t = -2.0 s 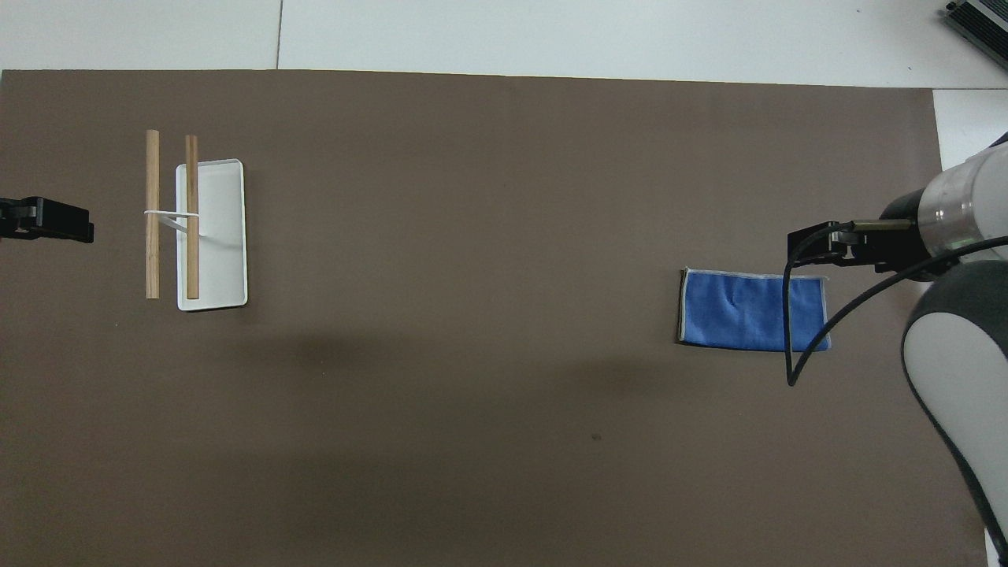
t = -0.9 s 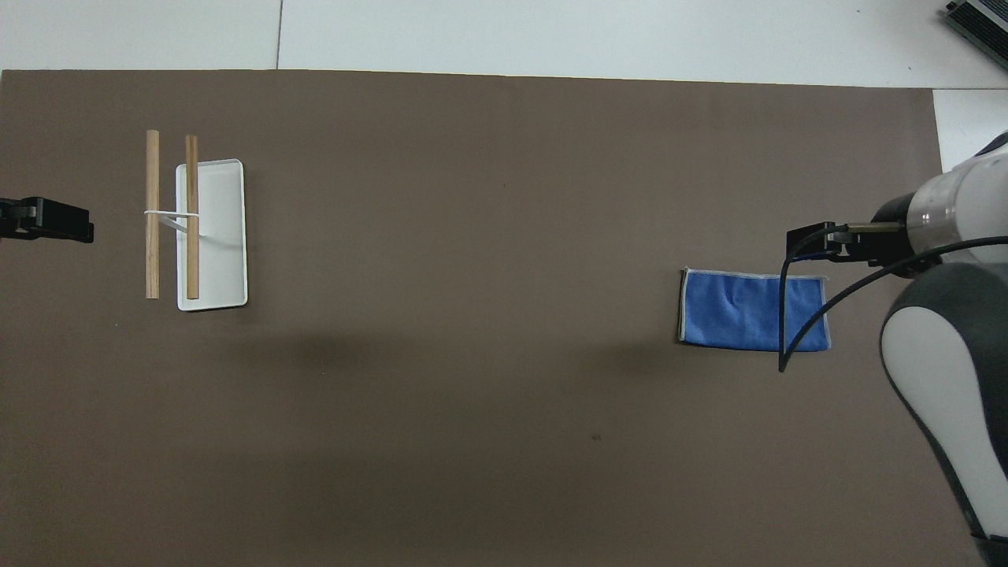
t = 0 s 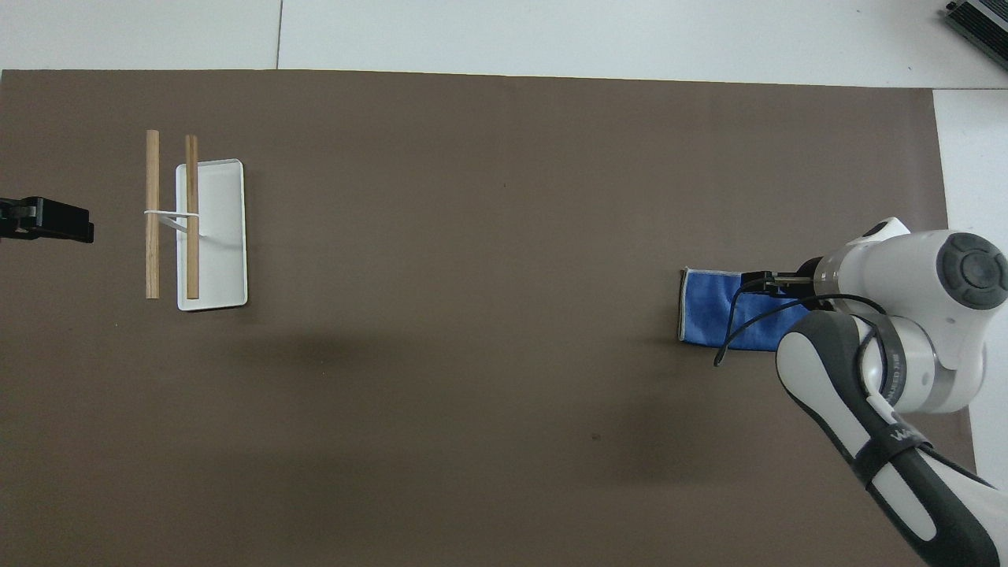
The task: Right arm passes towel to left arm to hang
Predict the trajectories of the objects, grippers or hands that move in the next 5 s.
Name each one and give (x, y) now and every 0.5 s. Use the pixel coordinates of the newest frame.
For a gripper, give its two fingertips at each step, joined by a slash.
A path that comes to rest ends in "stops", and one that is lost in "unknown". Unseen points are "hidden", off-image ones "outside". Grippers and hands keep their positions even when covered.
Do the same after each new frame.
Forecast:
blue towel: (753, 310) (753, 310) (752, 311) (754, 311) (740, 288) (685, 271) (594, 267) (512, 258) (472, 252) stops
robot's left gripper: (84, 232)/outside (84, 232)/outside (84, 232)/outside (84, 232)/outside (84, 232)/outside (84, 232)/outside (84, 232)/outside (150, 232)/(78, 252) (240, 204)/(201, 257) (303, 190)/(296, 257) (384, 226)/(382, 287)
robot's right gripper: (802, 292)/(746, 286) (776, 298)/(724, 293) (772, 307)/(722, 302) (749, 303)/(740, 302) (763, 282)/(756, 282) (695, 250)/(688, 250) (608, 249)/(602, 247) (528, 238)/(522, 235) (485, 241)/(479, 236) stops

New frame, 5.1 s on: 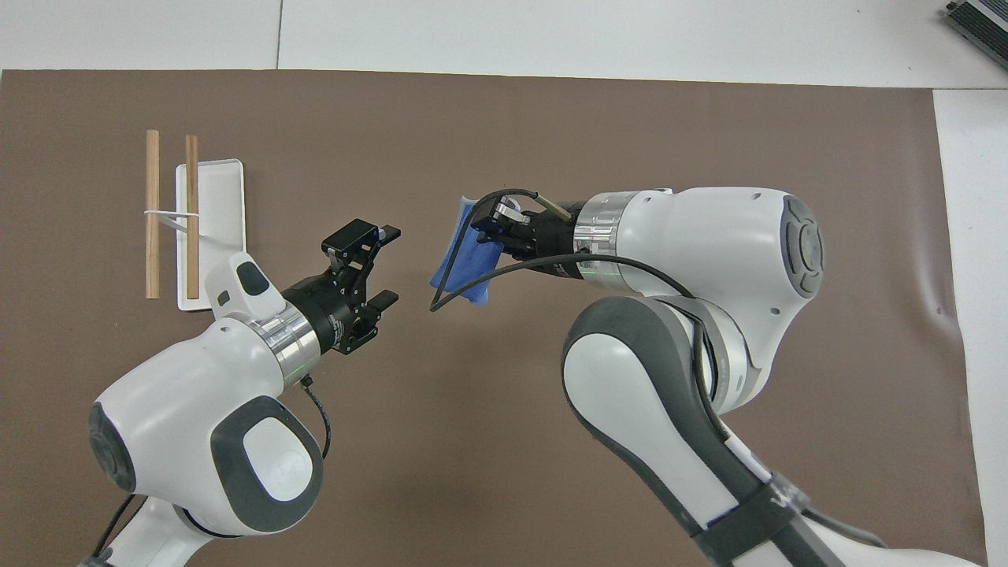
blue towel: (469, 252) (469, 252) (468, 252) (464, 254) (463, 254) (464, 254) (423, 247) (365, 239) (277, 235) (185, 227) (162, 227)
robot's left gripper: (394, 230)/(393, 290) (419, 238)/(423, 299) (436, 225)/(442, 284) (431, 198)/(444, 259) (432, 200)/(444, 257) (444, 227)/(445, 232) (425, 220)/(425, 221) (348, 203)/(348, 204) (196, 192)/(196, 193) (107, 187)/(107, 188) (63, 191)/(64, 192)
robot's right gripper: (485, 239)/(479, 235) (485, 239)/(479, 235) (485, 240)/(479, 235) (486, 239)/(480, 235) (486, 239)/(480, 235) (486, 239)/(480, 235) (491, 239)/(481, 233) (606, 239)/(562, 208) (712, 252)/(647, 232) (745, 261)/(673, 247) (749, 259)/(677, 247)

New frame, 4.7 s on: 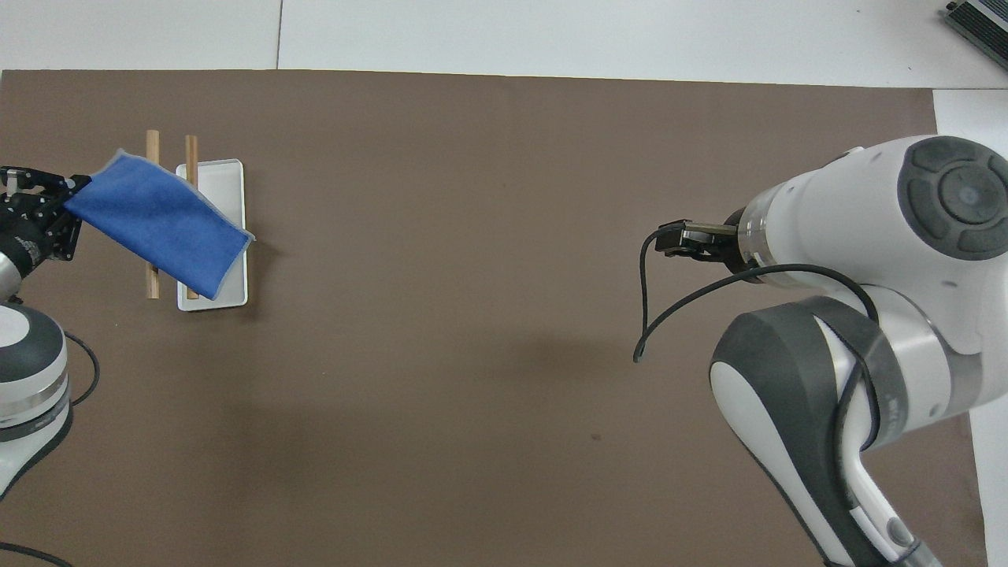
blue towel: (161, 222) (163, 230) (171, 235) (183, 236) stops
robot's left gripper: (75, 177)/(76, 179) (76, 203)/(76, 205) (101, 234)/(101, 235) (124, 250)/(124, 251) (140, 255)/(140, 256) (143, 259)/(142, 260) (146, 252)/(139, 268) (137, 234)/(123, 270) (105, 222)/(94, 256) (71, 230)/(49, 259) (20, 217)/outside
robot's right gripper: (744, 261)/(672, 248) (754, 256)/(681, 243) (786, 241)/(711, 227) (840, 250)/(759, 237) (865, 268)/(783, 257) (878, 274)/(796, 263) (877, 274)/(796, 265) (879, 272)/(798, 264) stops

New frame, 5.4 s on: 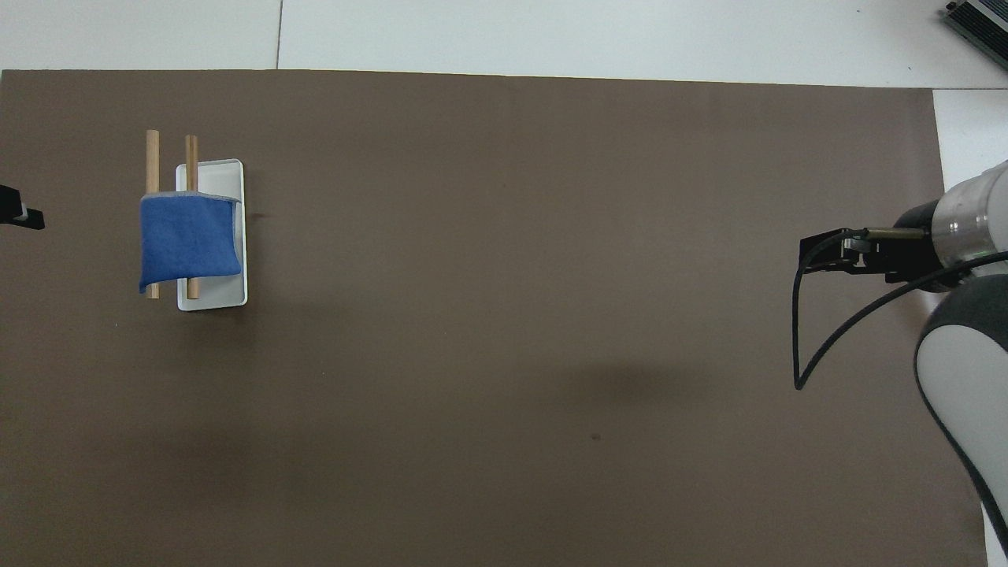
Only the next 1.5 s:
robot's left gripper: (36, 220)/outside (114, 216)/(55, 231) (87, 221)/(20, 232) (81, 221)/outside

